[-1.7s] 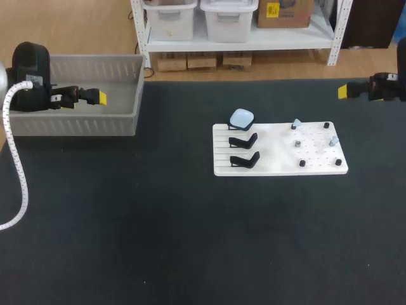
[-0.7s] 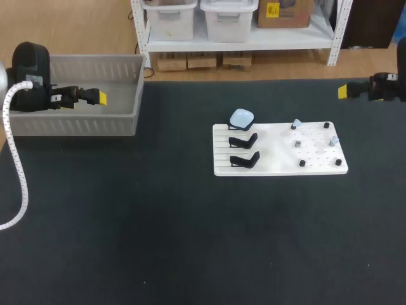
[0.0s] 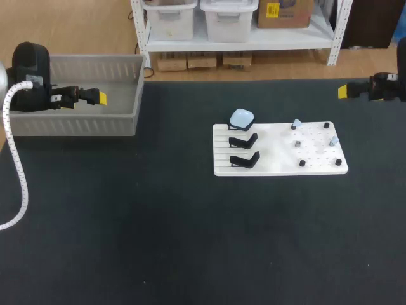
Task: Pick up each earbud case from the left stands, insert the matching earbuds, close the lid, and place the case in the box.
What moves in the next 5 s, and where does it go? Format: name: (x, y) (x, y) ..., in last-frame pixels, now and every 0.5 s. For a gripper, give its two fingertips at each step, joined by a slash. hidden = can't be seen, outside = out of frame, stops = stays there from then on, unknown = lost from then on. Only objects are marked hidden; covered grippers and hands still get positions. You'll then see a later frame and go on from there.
robot's left gripper: (74, 104)/(103, 100) (74, 104)/(103, 100) (89, 83)/(116, 90) (129, 72)/(144, 91) (152, 77)/(155, 102) (156, 76)/(156, 99) (172, 81)/(169, 107) (198, 84)/(193, 109) (210, 94)/(204, 118) (216, 103)/(213, 128) (220, 106)/(219, 131)

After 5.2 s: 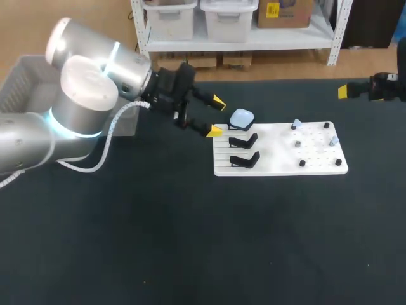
light blue earbud case: (242, 118) (242, 118) (242, 118) (242, 118) (242, 118) (242, 118) (242, 111) (240, 100) (239, 88) (240, 84) (242, 87)
robot's left gripper: (223, 107)/(222, 132) (227, 108)/(225, 129) (232, 111)/(231, 127) (235, 113)/(234, 126) (237, 114)/(237, 125) (239, 114)/(239, 125) (240, 117)/(240, 123) (240, 111)/(240, 118) (238, 87)/(237, 94) (238, 83)/(238, 90) (242, 87)/(242, 94)

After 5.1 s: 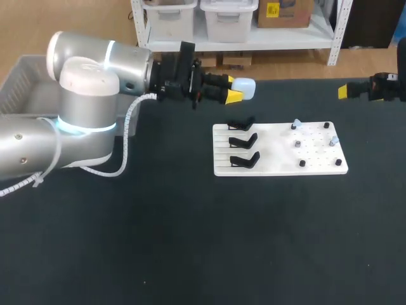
robot's right gripper: (341, 95)/(369, 97) (341, 95)/(369, 97) (341, 95)/(369, 97) (324, 94)/(351, 93) (284, 90)/(314, 88) (268, 90)/(299, 89) (259, 97)/(291, 94) (249, 95)/(281, 92) (246, 94)/(278, 91) (245, 91)/(277, 89) (248, 81)/(280, 79)

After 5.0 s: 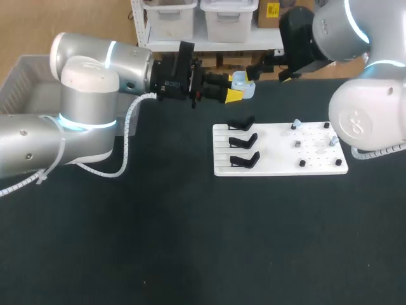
robot's right gripper: (248, 81)/(280, 79) (270, 76)/(303, 71) (311, 99)/(348, 89) (321, 125)/(356, 109) (328, 134)/(351, 123) (329, 143)/(344, 135) (329, 146)/(342, 138) (329, 145)/(341, 138) (330, 144)/(341, 138) stops

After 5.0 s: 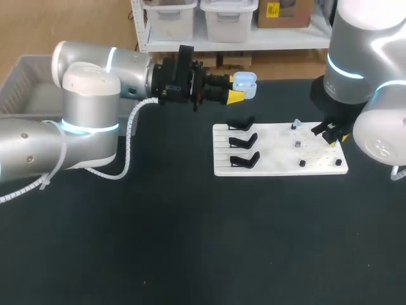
light blue earbud case: (245, 86) (245, 86) (245, 86) (245, 86) (245, 86) (247, 87) (250, 91) (250, 94) (251, 98) stops
light blue earbud: (334, 140) (326, 129) (318, 117) (310, 105) (306, 102) (300, 95) (292, 86) (287, 86) (281, 86) (272, 87) (263, 88)
robot's left gripper: (244, 87)/(244, 94) (244, 87)/(244, 94) (244, 87)/(244, 94) (244, 87)/(244, 94) (244, 87)/(244, 94) (244, 87)/(244, 94) (251, 96)/(251, 103) (250, 99)/(250, 107) stops
robot's right gripper: (332, 144)/(338, 140) (332, 142)/(338, 138) (326, 121)/(333, 118) (306, 107)/(314, 107) (304, 107)/(312, 106) (297, 96)/(305, 97) (289, 86)/(296, 88) (283, 89)/(291, 92) (276, 87)/(284, 90) (276, 85)/(284, 88) (262, 88)/(270, 91)

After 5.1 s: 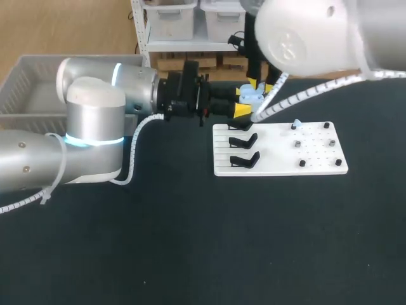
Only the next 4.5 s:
light blue earbud: (261, 88) (253, 87) (251, 91) (253, 93) (255, 96) stops
robot's right gripper: (259, 89)/(267, 91) (254, 89)/(261, 91) (252, 92)/(259, 94) (254, 93)/(261, 95) (250, 94)/(261, 98) (259, 85)/(284, 92) (297, 89)/(320, 96) (295, 109)/(319, 113) (293, 118)/(311, 121) (291, 121)/(307, 123)

